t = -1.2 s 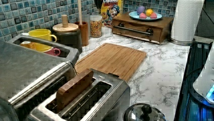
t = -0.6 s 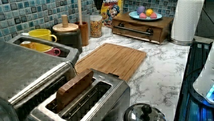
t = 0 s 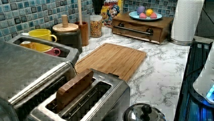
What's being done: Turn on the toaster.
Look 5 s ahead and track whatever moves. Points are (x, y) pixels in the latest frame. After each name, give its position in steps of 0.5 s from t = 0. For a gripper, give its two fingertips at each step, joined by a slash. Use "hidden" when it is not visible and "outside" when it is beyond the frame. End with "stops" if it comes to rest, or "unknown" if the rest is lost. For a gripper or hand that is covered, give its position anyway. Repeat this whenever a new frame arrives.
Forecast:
brown toast slice: (76, 92) (76, 92) (76, 92) (76, 92) (76, 92) (76, 92) (76, 92) (76, 93) (76, 96) (76, 100) (74, 104)
black robot gripper: (97, 15)/(99, 14) (99, 22)/(101, 21) (99, 33)/(101, 32) (106, 46)/(108, 45) (116, 60)/(117, 59) (116, 68)/(118, 67) (114, 73)/(116, 72) (113, 76)/(115, 75) (113, 81)/(115, 80) (113, 86)/(114, 85) (112, 91)/(114, 90)

